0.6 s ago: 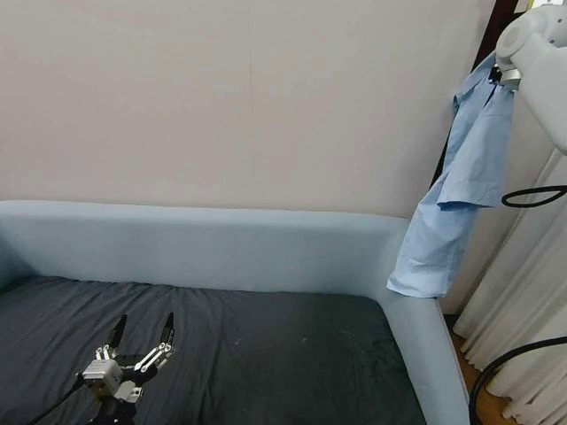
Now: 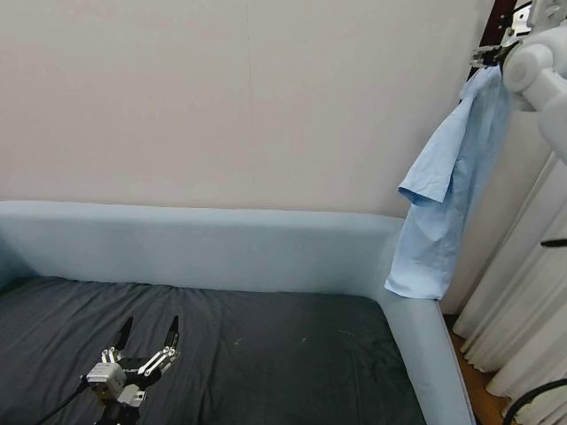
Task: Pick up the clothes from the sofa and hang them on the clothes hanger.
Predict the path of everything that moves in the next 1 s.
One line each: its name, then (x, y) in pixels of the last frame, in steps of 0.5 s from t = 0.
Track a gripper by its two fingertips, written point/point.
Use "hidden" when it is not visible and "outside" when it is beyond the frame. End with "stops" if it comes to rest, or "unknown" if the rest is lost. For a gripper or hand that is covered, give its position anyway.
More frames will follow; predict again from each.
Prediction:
light blue shirt: (447, 184) (453, 174) (451, 175)
robot's left gripper: (132, 320)/(174, 319) (140, 337)/(181, 332) (150, 340)/(191, 335)
robot's right gripper: (521, 42)/(479, 48) (380, 157)/(346, 160) (442, 278)/(400, 281)

